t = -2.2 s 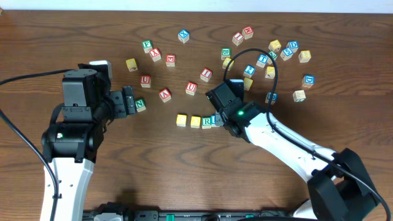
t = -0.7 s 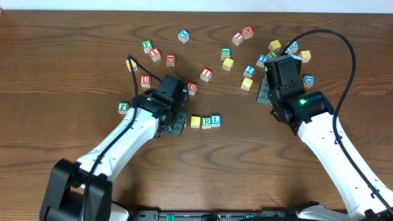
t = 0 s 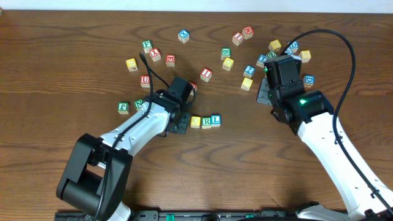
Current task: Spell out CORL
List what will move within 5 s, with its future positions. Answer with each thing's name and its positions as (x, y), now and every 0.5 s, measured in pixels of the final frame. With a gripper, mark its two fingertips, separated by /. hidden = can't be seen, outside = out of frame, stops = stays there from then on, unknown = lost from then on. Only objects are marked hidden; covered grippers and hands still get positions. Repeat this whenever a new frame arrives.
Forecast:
yellow letter C block: hidden hidden (182, 120) hidden hidden (190, 122) stops
robot's left gripper: (174, 123)/(175, 124) (171, 125)/(172, 125) (171, 114)/(172, 114) (180, 119)/(181, 119) (180, 122)/(181, 122) (183, 123)/(184, 123) (184, 123)/(185, 124) (179, 115)/(180, 116) (174, 106)/(175, 106) (165, 100)/(167, 101) (160, 99)/(164, 100)
robot's right gripper: (273, 86)/(273, 86) (273, 86)/(273, 86) (273, 86)/(273, 86) (273, 86)/(273, 86) (273, 86)/(273, 86) (273, 86)/(273, 86) (273, 86)/(273, 86) (267, 88)/(267, 88) (241, 91)/(241, 91) (223, 100)/(223, 100) (223, 100)/(223, 100)

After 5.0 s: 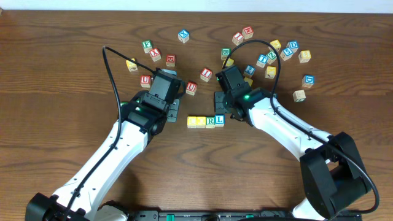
robot's left gripper: (160, 99)/(164, 100) (156, 98)/(160, 99) (153, 99)/(168, 100) stops
robot's right gripper: (223, 100)/(223, 100) (223, 103)/(223, 103) (222, 108)/(222, 108) (218, 111)/(218, 111) (217, 112)/(217, 112) (219, 113)/(219, 113) (225, 111)/(225, 111) (234, 117)/(234, 117) (231, 122)/(231, 122) (228, 121)/(228, 121) (226, 121)/(226, 121)

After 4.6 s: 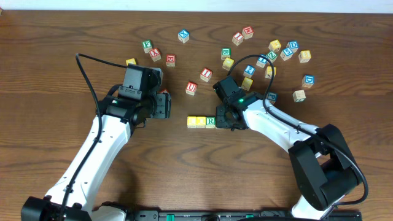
robot's left gripper: (151, 101)/(169, 103) (151, 101)/(169, 103) (151, 101)/(169, 103) (151, 101)/(169, 103) (151, 101)/(169, 103) (151, 101)/(169, 103) (151, 100)/(169, 102) (151, 99)/(169, 101) (146, 91)/(166, 94) stops
robot's right gripper: (227, 121)/(227, 121) (226, 121)/(226, 121) (226, 120)/(226, 120) (235, 108)/(235, 108) (233, 106)/(233, 106) (232, 95)/(232, 95) (235, 93)/(235, 93) (256, 88)/(256, 88) (245, 91)/(280, 91) stops

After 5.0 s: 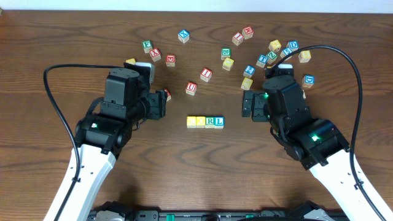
robot's left gripper: (145, 91)/(166, 94) (147, 113)/(168, 120) (135, 116)/(156, 123) (131, 126)/(151, 130) stops
robot's right gripper: (246, 93)/(281, 93) (246, 93)/(281, 93) (246, 93)/(281, 93) (246, 93)/(281, 93) (246, 93)/(281, 93) (246, 93)/(281, 93) (245, 81)/(280, 82) (263, 114)/(296, 109) (277, 126)/(308, 124) stops

